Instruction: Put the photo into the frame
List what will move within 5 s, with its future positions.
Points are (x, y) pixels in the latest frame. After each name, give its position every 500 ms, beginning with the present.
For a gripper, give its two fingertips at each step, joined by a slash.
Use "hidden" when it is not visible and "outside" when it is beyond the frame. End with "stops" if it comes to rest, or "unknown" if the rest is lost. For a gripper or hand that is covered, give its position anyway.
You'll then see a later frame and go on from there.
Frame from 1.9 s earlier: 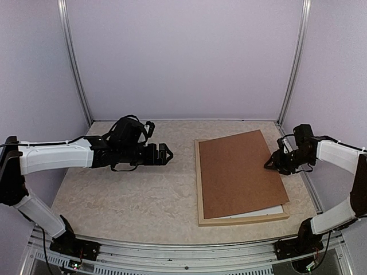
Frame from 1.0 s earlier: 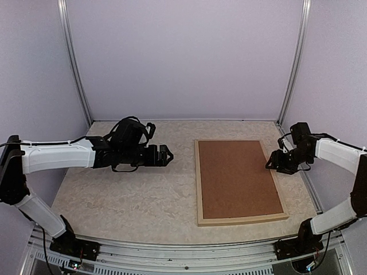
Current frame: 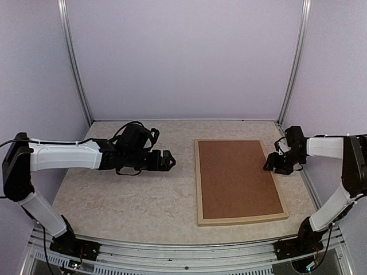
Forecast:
light wooden picture frame: (237, 174) (237, 174) (235, 174) (211, 178) (204, 179) (204, 179) (204, 179) (204, 179) (204, 179) (203, 180) (200, 180)
brown backing board: (237, 174) (237, 174) (235, 174) (211, 178) (204, 179) (204, 179) (204, 179) (204, 179) (204, 179) (203, 180) (200, 180)
robot's left gripper: (154, 163)/(175, 163) (156, 164)/(176, 165) (156, 166)/(176, 166) (155, 170)/(176, 171) (148, 168)/(169, 169) (146, 166)/(167, 167) (145, 167)/(167, 168) (145, 167)/(166, 168) (145, 168)/(166, 169) (144, 169)/(165, 170) (141, 171)/(163, 172)
robot's right gripper: (265, 168)/(275, 171) (265, 169)/(276, 172) (264, 174)/(274, 177) (241, 191)/(252, 193) (240, 161)/(256, 164) (239, 147)/(253, 148) (234, 149)/(247, 149) (232, 152)/(245, 151) (232, 153)/(244, 153) (231, 154)/(243, 153) (230, 155)/(241, 154)

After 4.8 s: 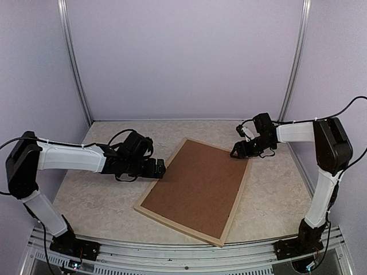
light wooden picture frame: (200, 180) (200, 180) (200, 180) (200, 180) (201, 178) (197, 178) (193, 179) (188, 179) (184, 180) stops
brown backing board: (200, 180) (200, 180) (200, 180) (200, 180) (201, 178) (197, 178) (193, 179) (188, 179) (184, 180) stops
robot's left gripper: (144, 169)/(165, 170) (135, 187)/(157, 187) (133, 210)/(154, 207) (139, 212)/(160, 209) (138, 203)/(157, 197) (123, 189)/(142, 183) (116, 179)/(135, 173) (114, 178)/(134, 173) (121, 189)/(140, 183) stops
robot's right gripper: (231, 155)/(242, 154) (230, 145)/(242, 144) (229, 152)/(240, 152) (229, 153)/(240, 153) (232, 156)/(243, 156) (227, 168)/(238, 167) (218, 153)/(231, 152) (213, 161)/(225, 159) (211, 162)/(223, 160) (209, 164)/(221, 161) (206, 170)/(221, 164)

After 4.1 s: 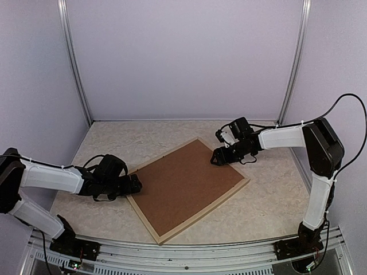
light wooden picture frame: (183, 180) (183, 181) (182, 182) (182, 183) (182, 184) (181, 185) (181, 186) (181, 187) (180, 189) stops
brown backing board: (183, 180) (183, 181) (182, 182) (182, 183) (182, 184) (181, 185) (181, 186) (181, 187) (180, 189) stops
robot's left gripper: (122, 191)/(141, 185) (122, 190)/(140, 184) (119, 189)/(140, 184) (116, 190)/(137, 186) (117, 190)/(138, 186) (118, 189)/(139, 185) (118, 189)/(139, 185) (114, 182)/(136, 177) (116, 192)/(137, 189) (119, 196)/(138, 193) (118, 196)/(137, 193)
robot's right gripper: (211, 162)/(223, 160) (209, 165)/(221, 161) (205, 171)/(221, 165) (204, 178)/(221, 171) (205, 183)/(225, 175) (208, 188)/(229, 181) (211, 185)/(232, 178) (213, 190)/(234, 184) (215, 193)/(233, 189) (213, 197)/(232, 190) (210, 199)/(230, 190)

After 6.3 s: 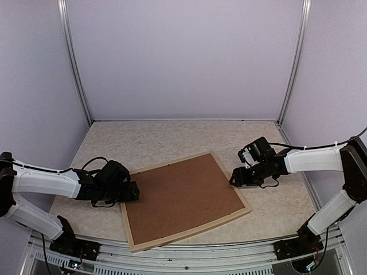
light wooden picture frame: (179, 191) (179, 191) (179, 191) (179, 191) (179, 191) (178, 194) (176, 197) (175, 199) stops
brown backing board: (179, 191) (179, 191) (179, 191) (179, 191) (179, 191) (178, 193) (176, 196) (175, 198) stops
robot's left gripper: (119, 195)/(139, 192) (119, 194)/(139, 191) (119, 195)/(138, 192) (120, 196)/(138, 193) (120, 195)/(138, 193) (119, 195)/(138, 193) (116, 196)/(138, 194) (113, 192)/(136, 188) (108, 189)/(130, 185) (109, 191)/(131, 187) (109, 193)/(131, 189)
robot's right gripper: (230, 182)/(243, 182) (234, 185)/(246, 184) (232, 186)/(245, 184) (230, 187)/(243, 181) (229, 187)/(242, 179) (230, 187)/(245, 180) (229, 194)/(245, 189) (228, 198)/(245, 194) (229, 188)/(245, 186) (222, 182)/(236, 179) (220, 186)/(234, 184)

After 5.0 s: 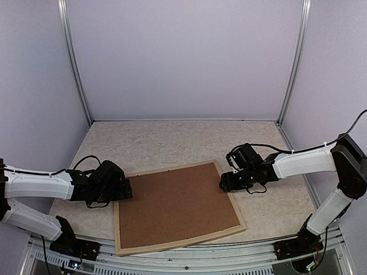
robot's left gripper: (109, 193)/(131, 189) (110, 193)/(131, 189) (112, 194)/(134, 191) (116, 196)/(136, 193) (117, 196)/(139, 193) (117, 196)/(139, 193) (118, 196)/(137, 194) (118, 196)/(138, 193) stops
robot's right gripper: (220, 186)/(234, 184) (231, 189)/(245, 187) (229, 201)/(243, 198) (220, 202)/(234, 199) (234, 193)/(248, 191) (235, 199)/(248, 197) (230, 200)/(243, 198) (229, 200)/(242, 196) (229, 199)/(242, 193) (229, 199)/(241, 193) (230, 198)/(246, 195)

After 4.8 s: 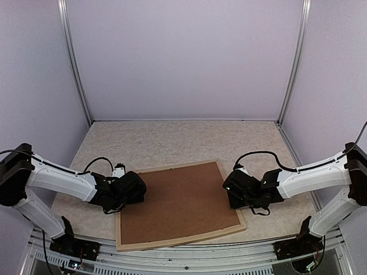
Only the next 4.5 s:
light wooden picture frame: (175, 198) (171, 201) (166, 204) (165, 204) (165, 204) (166, 201) (178, 191) (179, 189) (182, 189) (186, 190)
brown backing board: (175, 198) (171, 200) (166, 203) (165, 203) (165, 203) (166, 201) (178, 191) (179, 188) (182, 189) (186, 189)
robot's left gripper: (117, 194)/(140, 191) (114, 196)/(137, 195) (118, 187)/(140, 184) (105, 195)/(128, 192) (104, 205)/(126, 202) (108, 205)/(127, 201) (124, 191)/(143, 188) (127, 185)/(146, 183) (126, 184)/(146, 183) (131, 187)/(153, 186)
robot's right gripper: (230, 198)/(246, 194) (229, 201)/(245, 199) (222, 207)/(237, 204) (225, 210)/(240, 208) (226, 221)/(241, 218) (224, 221)/(239, 218) (234, 210)/(249, 207) (235, 209)/(250, 204) (235, 207)/(253, 202) (228, 193)/(245, 191)

